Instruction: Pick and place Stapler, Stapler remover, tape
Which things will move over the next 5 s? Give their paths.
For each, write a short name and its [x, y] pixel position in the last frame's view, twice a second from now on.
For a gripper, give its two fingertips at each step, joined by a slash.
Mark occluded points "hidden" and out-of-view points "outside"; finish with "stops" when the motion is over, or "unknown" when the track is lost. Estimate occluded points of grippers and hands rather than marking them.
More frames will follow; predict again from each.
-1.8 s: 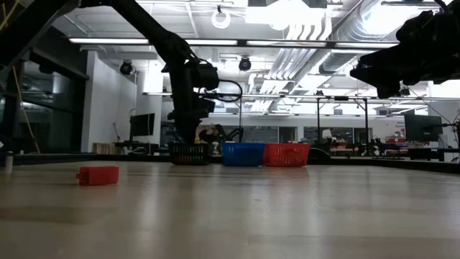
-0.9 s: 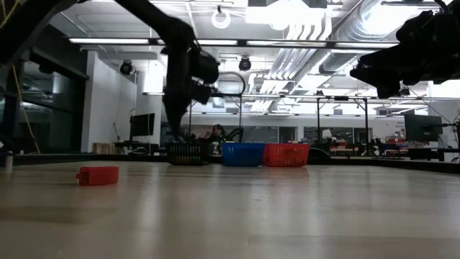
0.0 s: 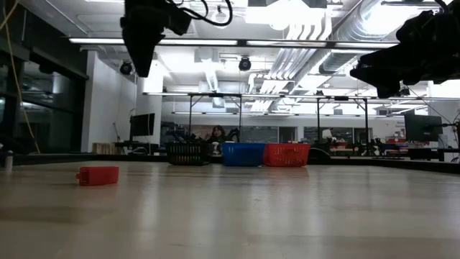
small red stapler: [98, 176] [98, 176] [98, 176] [98, 176] [95, 176] [108, 167] [150, 138] [181, 115] [184, 125] [189, 140] hidden
robot's left gripper: [143, 77]/[145, 78] [114, 107]/[125, 106] [103, 142]/[122, 135] [90, 173]/[114, 170] [83, 190]/[103, 191] [91, 183]/[98, 183] [169, 142]/[175, 141] [186, 117]/[189, 117] [192, 122]/[194, 122] [192, 140]/[193, 141] [200, 143]/[200, 143]

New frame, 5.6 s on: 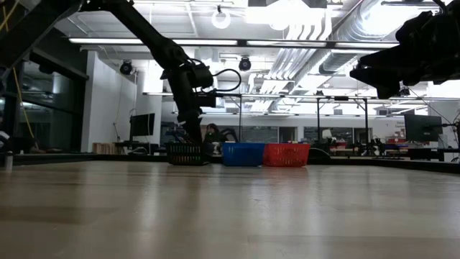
robot's left gripper: [201, 142]/[200, 144] [203, 125]/[204, 125] [221, 81]/[222, 80] [241, 45]/[245, 43] [197, 49]/[195, 46] [140, 59]/[131, 56] [120, 61]/[108, 64] [117, 56]/[106, 62] [110, 60]/[93, 67] stops

